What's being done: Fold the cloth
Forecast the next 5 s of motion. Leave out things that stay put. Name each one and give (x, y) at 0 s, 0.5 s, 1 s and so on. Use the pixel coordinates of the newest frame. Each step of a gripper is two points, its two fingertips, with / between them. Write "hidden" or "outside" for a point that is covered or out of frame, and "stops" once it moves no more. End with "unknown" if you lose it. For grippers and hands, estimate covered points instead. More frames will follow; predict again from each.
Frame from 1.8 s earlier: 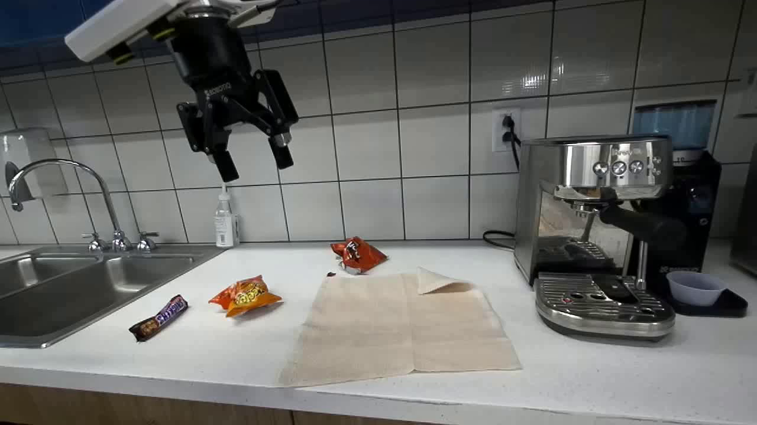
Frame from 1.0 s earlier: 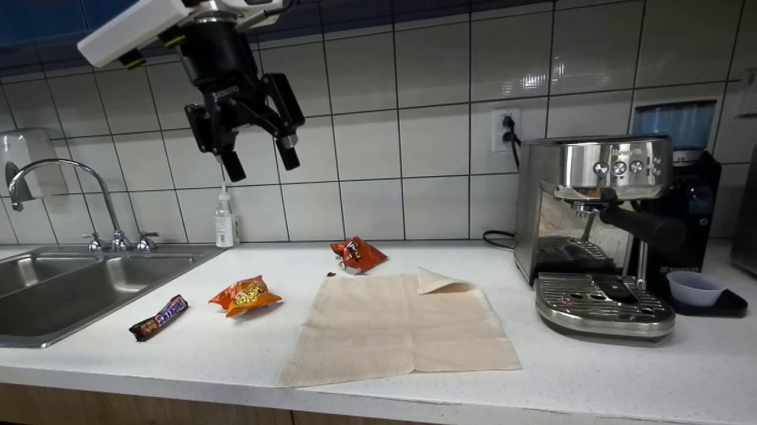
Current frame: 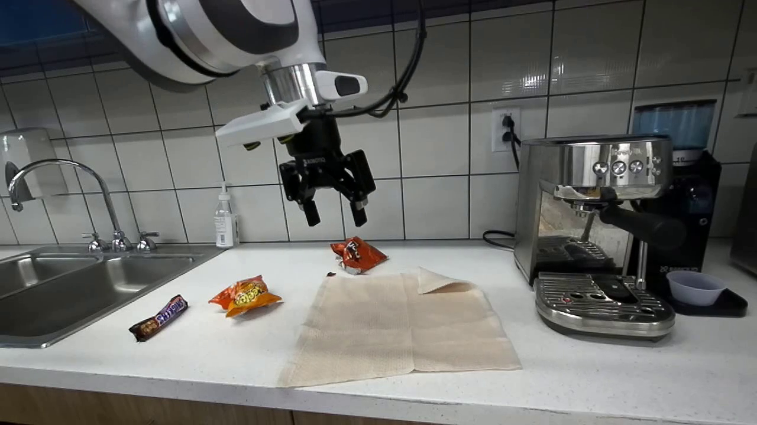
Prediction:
gripper: (359, 225)/(315, 225) (388, 241)/(348, 240) (393, 245)/(354, 243) (393, 246)/(354, 244) (395, 255)/(359, 248) (420, 270)/(387, 258) (441, 283)/(409, 268) (449, 286)/(418, 271) (449, 285)/(418, 269) (452, 288)/(421, 272) (452, 291)/(421, 275)

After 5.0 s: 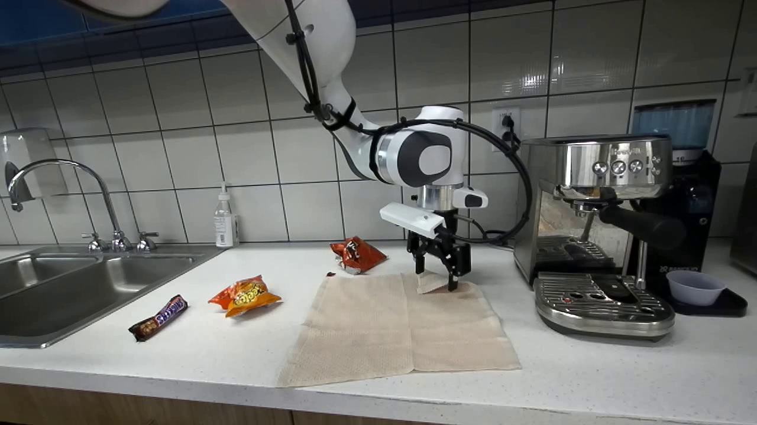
gripper: (452, 291)/(421, 275) (452, 289)/(421, 274) (452, 292)/(422, 276) (445, 293)/(429, 285) (437, 289)/(437, 288) (444, 281)/(443, 281) (445, 271)/(444, 270) (442, 261)/(441, 261) (436, 257)/(435, 257) (428, 253)/(427, 253) (414, 250)/(413, 250)

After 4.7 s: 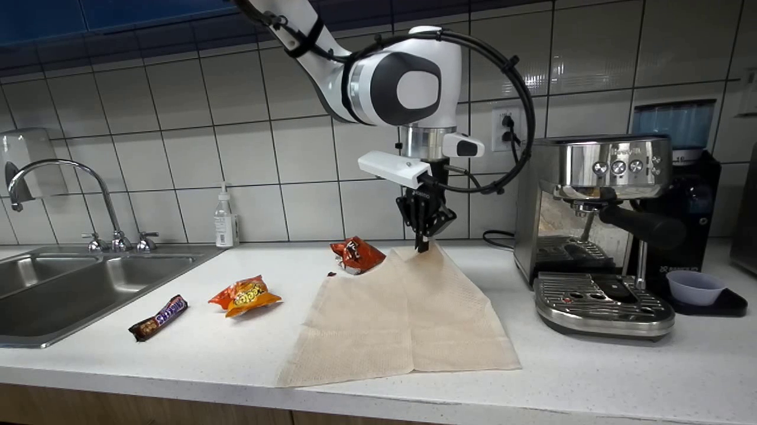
beige cloth: (400, 320) (395, 323) (391, 325) (386, 328) (378, 329) (376, 334) (375, 337) (376, 341) stops
gripper: (422, 252)/(421, 252) (404, 249)/(403, 248) (388, 253)/(387, 252) (376, 260)/(375, 259) (353, 260)/(352, 259) (338, 270)/(337, 269) (326, 283)/(325, 283) (311, 304)/(310, 304) (308, 320)/(306, 319) (306, 336)/(300, 333) (321, 340)/(287, 325)

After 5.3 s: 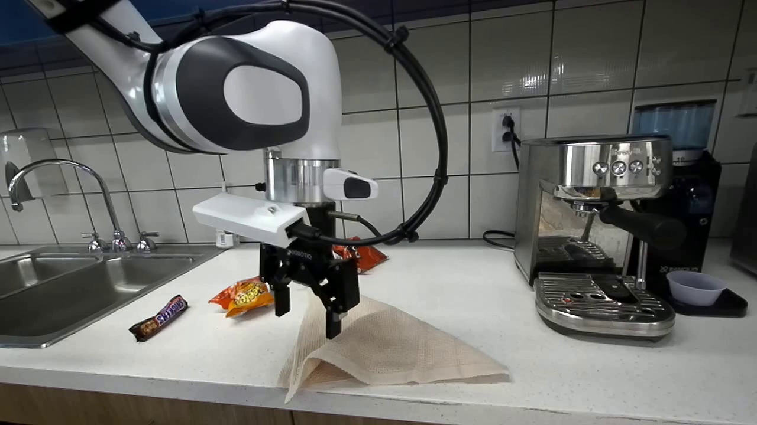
gripper: (331, 335)/(283, 315) (342, 326)/(295, 307) (367, 322)/(320, 303) (401, 326)/(353, 307) (439, 332)/(391, 312) (468, 335)/(419, 316) (470, 338)/(421, 319) (469, 341)/(421, 321) (475, 355)/(435, 326) (472, 374)/(444, 337) (474, 378)/(460, 340)

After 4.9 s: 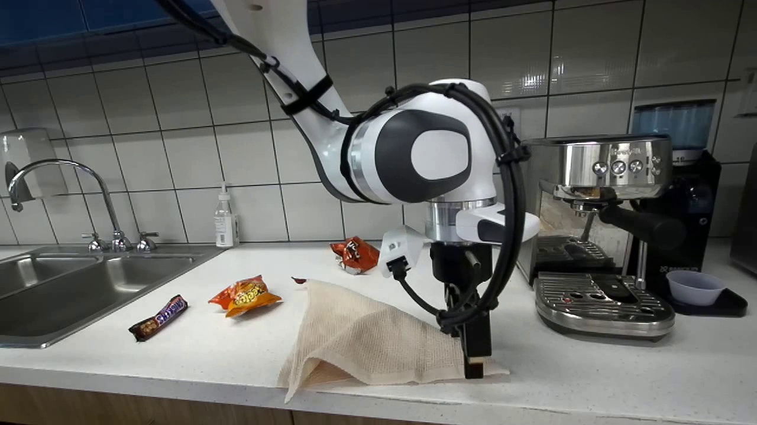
beige cloth: (374, 345) (374, 345) (374, 345) (374, 344) (374, 343) (375, 341) (375, 340) (374, 337) (369, 336) (360, 336) (354, 334)
gripper: (473, 378)/(458, 339) (480, 380)/(471, 344) (482, 382)/(475, 345) (482, 375)/(478, 356) (479, 366)/(479, 364) (477, 364)/(477, 362) (476, 353)/(476, 351) (475, 332)/(474, 331) (463, 318)/(462, 317) (434, 304)/(433, 303) (413, 294)/(412, 293)

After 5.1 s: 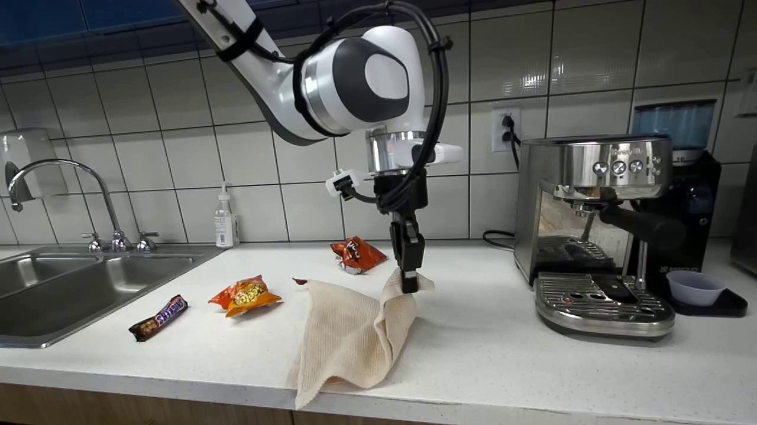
beige cloth: (354, 334) (352, 328) (349, 322) (345, 316) (342, 312) (339, 310) (334, 308) (327, 309) (324, 310) stops
gripper: (410, 293)/(410, 292) (395, 279)/(394, 278) (385, 263)/(384, 263) (373, 256)/(372, 255) (366, 245)/(366, 245) (359, 236)/(358, 235) (344, 238)/(343, 237) (335, 245)/(334, 244) (331, 247)/(330, 246) (323, 253)/(323, 253) (320, 257)/(319, 257)

